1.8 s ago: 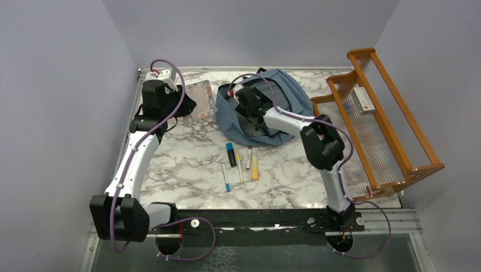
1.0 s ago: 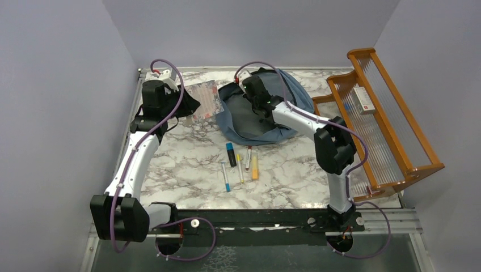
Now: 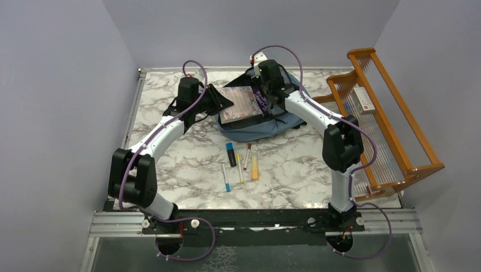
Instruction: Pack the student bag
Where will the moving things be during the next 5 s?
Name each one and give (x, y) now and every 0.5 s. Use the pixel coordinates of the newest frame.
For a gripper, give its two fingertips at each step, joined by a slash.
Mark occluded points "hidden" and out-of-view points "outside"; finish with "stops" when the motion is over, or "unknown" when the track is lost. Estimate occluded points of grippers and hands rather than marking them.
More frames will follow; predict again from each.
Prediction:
pink patterned book: (239, 104) (242, 93) (245, 93) (248, 101) (253, 94) hidden hidden hidden hidden (270, 99) (269, 99)
robot's left gripper: (230, 104)/(232, 103) (236, 93)/(238, 90) (239, 94)/(241, 91) (240, 104)/(242, 101) (247, 95)/(249, 92) (260, 92)/(262, 89) (269, 89)/(270, 87) (270, 91)/(272, 88) (269, 91)/(273, 87) (265, 95)/(274, 87) (260, 95)/(272, 87)

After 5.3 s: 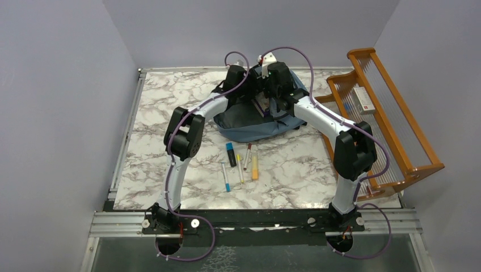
robot's left gripper: (255, 96)/(268, 88) (248, 94)/(262, 89) (212, 95)/(231, 91) (203, 111)/(219, 109) (210, 115)/(213, 115) (215, 115)/(215, 115) stops
robot's right gripper: (266, 85)/(266, 85) (265, 88)/(265, 88) (264, 89)/(264, 89) (264, 89)/(264, 89) (264, 90)/(264, 90) (257, 95)/(263, 91) (273, 83)/(284, 80) (275, 87)/(285, 84) (271, 89)/(279, 86) (271, 91)/(273, 90) (268, 81)/(268, 81)

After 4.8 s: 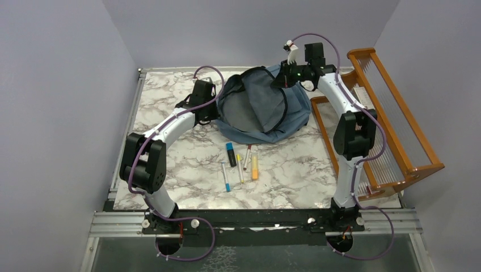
robot's left gripper: (217, 116)/(217, 116) (218, 118)/(218, 118) (216, 119)/(216, 119) (215, 119)/(215, 119) (213, 119)/(213, 119) (213, 117)/(214, 117) (207, 95)/(225, 96) (208, 88)/(227, 87) (209, 88)/(226, 86) (211, 90)/(228, 88) (212, 92)/(229, 90)
robot's right gripper: (271, 85)/(271, 85) (266, 74)/(266, 74) (263, 71)/(264, 71) (229, 97)/(230, 96) (225, 106)/(229, 104) (263, 111)/(272, 108) (286, 122)/(295, 123) (277, 129)/(285, 128) (274, 129)/(282, 128) (273, 134)/(278, 133) (275, 134)/(278, 134)

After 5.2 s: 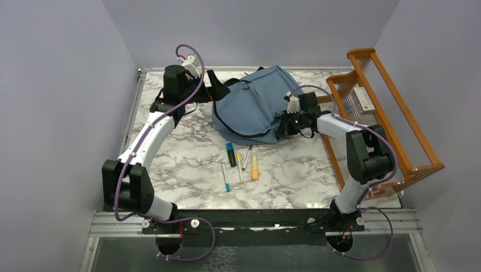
robot's left gripper: (213, 92)/(229, 90) (221, 99)/(237, 98) (240, 113)/(251, 115) (262, 123)/(269, 126) (267, 128)/(272, 129) (270, 128)/(274, 128) (274, 126)/(276, 126) (274, 126)/(274, 126) (271, 126)/(271, 126) (270, 127)/(270, 127) (263, 130)/(263, 130)
robot's right gripper: (276, 134)/(277, 134) (274, 127)/(274, 127) (271, 123)/(271, 123) (271, 123)/(271, 123) (271, 122)/(271, 122) (271, 122)/(271, 122) (272, 122)/(272, 122) (273, 121)/(274, 123) (282, 119)/(286, 121) (280, 120)/(287, 124) (283, 120)/(290, 124)

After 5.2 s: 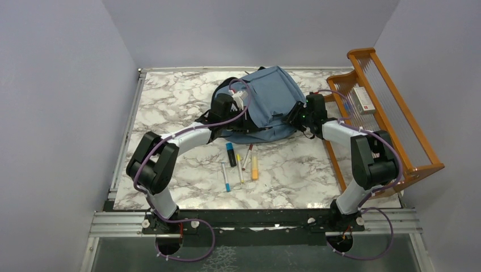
robot's left gripper: (259, 129)/(259, 129) (248, 125)/(248, 125) (254, 115)/(269, 120) (255, 125)/(270, 127) (261, 126)/(268, 127) (265, 128)/(268, 129) (267, 126)/(267, 126) (269, 125)/(269, 125) (271, 126)/(271, 126) (269, 127)/(269, 127) (250, 122)/(250, 122)
robot's right gripper: (284, 119)/(291, 123) (286, 119)/(293, 123) (286, 119)/(293, 123) (286, 119)/(293, 123) (286, 120)/(293, 123) (286, 120)/(293, 123) (289, 119)/(296, 123) (283, 130)/(291, 142) (278, 122)/(282, 134) (279, 125)/(279, 125) (281, 126)/(281, 126)

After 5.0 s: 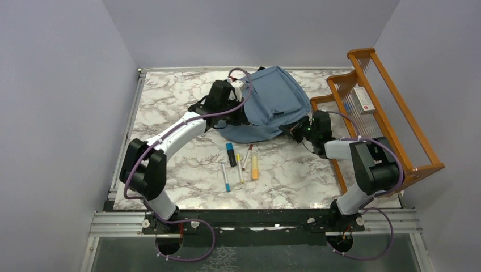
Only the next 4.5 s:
robot's left gripper: (247, 121)/(247, 121) (223, 112)/(223, 112) (221, 107)/(221, 107) (223, 107)/(223, 107) (225, 108)/(225, 108) (226, 109)/(226, 109) (228, 110)/(228, 110) (226, 109)/(226, 109) (220, 100)/(220, 100) (216, 86)/(216, 86)
robot's right gripper: (282, 127)/(282, 127) (289, 129)/(289, 129) (294, 123)/(301, 127) (266, 116)/(275, 113) (232, 122)/(238, 111) (229, 122)/(234, 113) (230, 121)/(231, 119) (234, 126)/(234, 125) (241, 128)/(241, 128) (246, 130)/(246, 130)

